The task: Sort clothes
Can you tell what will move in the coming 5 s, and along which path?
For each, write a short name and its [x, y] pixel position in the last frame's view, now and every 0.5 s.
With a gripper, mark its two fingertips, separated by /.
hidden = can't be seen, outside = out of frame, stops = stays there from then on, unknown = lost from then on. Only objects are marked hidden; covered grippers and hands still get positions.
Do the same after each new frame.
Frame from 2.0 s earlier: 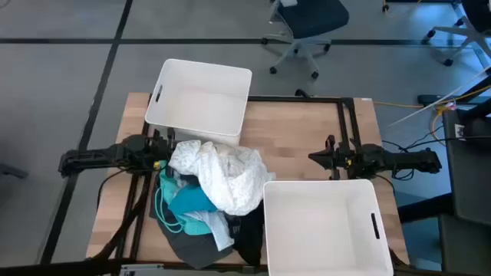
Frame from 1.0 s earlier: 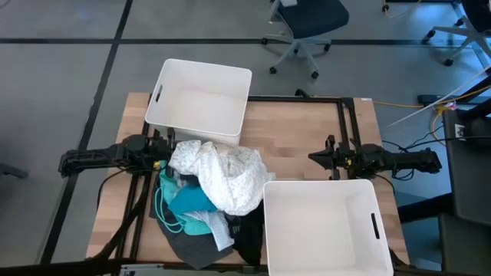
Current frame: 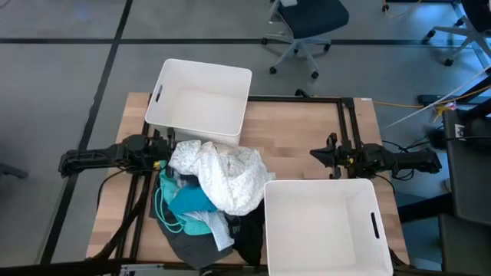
white patterned garment: [225, 174] [225, 173] [224, 173] [224, 172] [224, 172] [224, 172] [223, 172] [221, 170] [219, 159] [216, 136] [206, 98]
robot's left gripper: [194, 152]/[194, 153] [193, 149]/[193, 149] [189, 144]/[189, 144] stops
robot's right gripper: [309, 154]/[309, 153] [320, 138]/[320, 137] [299, 135]/[299, 134] [253, 137]/[253, 135] [232, 169]/[232, 154] [227, 187]/[226, 171] [220, 186]/[219, 174] [213, 176]/[213, 175] [204, 143]/[204, 142] [202, 85]/[202, 84] [215, 36]/[216, 36]

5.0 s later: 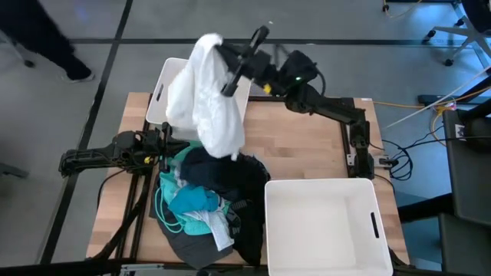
white patterned garment: [206, 98] [228, 88] [223, 103] [219, 118] [217, 122] [216, 121] [217, 121] [217, 120] [216, 114] [215, 108] [215, 106]
robot's right gripper: [215, 36]/[216, 36] [225, 13]/[225, 12] [200, 68]/[200, 67] [205, 99]/[206, 99] [208, 106]/[209, 101] [220, 126]/[221, 114] [238, 140]/[237, 130] [233, 138]/[231, 131] [228, 132]/[228, 131] [218, 90]/[218, 89] [224, 80]/[224, 79]

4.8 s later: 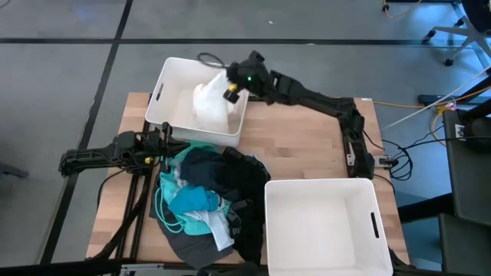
black garment with printed waistband: [247, 228] [247, 228] [247, 228] [247, 228] [247, 228] [247, 228] [247, 228] [246, 221] [242, 203] [238, 184] [222, 148]
robot's right gripper: [230, 70]/[230, 70] [223, 87]/[225, 84] [220, 116]/[223, 103] [234, 188]/[231, 174] [238, 213]/[235, 199] [234, 218]/[232, 205] [235, 221]/[233, 209] [231, 216]/[231, 216] [220, 198]/[220, 197] [213, 149]/[213, 149] [203, 98]/[204, 97]

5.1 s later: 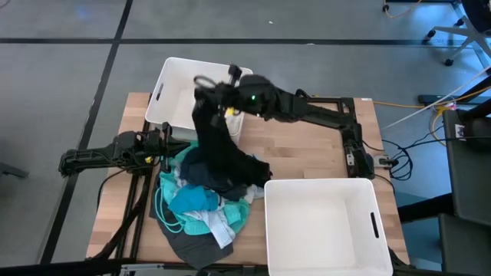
black garment with printed waistband: [217, 138] [206, 94] [216, 90] [218, 97] [219, 105] stops
robot's right gripper: [202, 88]/[203, 87] [210, 36]/[211, 36] [213, 35]/[214, 34] [216, 61]/[216, 60] [220, 75]/[220, 74] [217, 87]/[222, 77] [219, 117]/[222, 102] [233, 169]/[232, 155] [243, 158]/[246, 146] [244, 167]/[247, 156] [244, 165]/[245, 161]

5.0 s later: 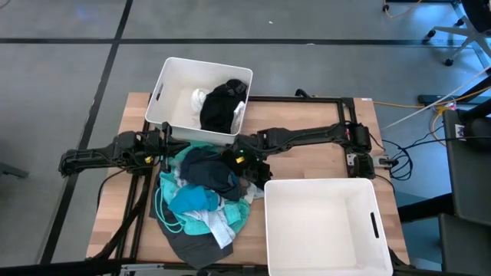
black garment with white label: [247, 167] [246, 165] [238, 152] [233, 134] [230, 97] [223, 84] [217, 96] [219, 100] [219, 106] stops
robot's right gripper: [244, 165]/[245, 161] [244, 160]/[244, 160] [237, 141]/[237, 141] [222, 115]/[222, 114] [229, 68]/[230, 67] [223, 59]/[223, 59] [214, 78]/[214, 78] [215, 94]/[220, 85] [221, 120]/[226, 106] [225, 124]/[229, 111] [216, 197]/[212, 182]

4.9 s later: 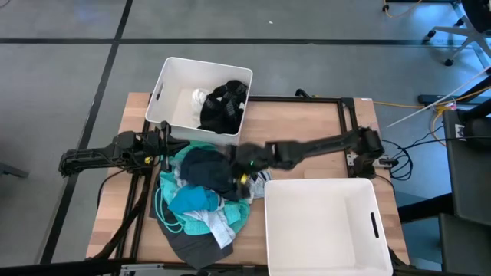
teal blue cloth: [193, 200] [193, 200] [193, 200] [209, 189] [226, 178] [242, 167] [288, 191] [290, 199] [292, 206] [293, 211] [294, 213]
robot's right gripper: [218, 187]/[215, 172] [208, 206]/[204, 191] [206, 203]/[204, 199] [207, 190]/[207, 190] [222, 164]/[222, 164] [258, 161]/[258, 160] [301, 181]/[301, 180] [308, 194]/[308, 193] [304, 187]/[304, 185] [301, 201]/[303, 190] [257, 197]/[258, 182]

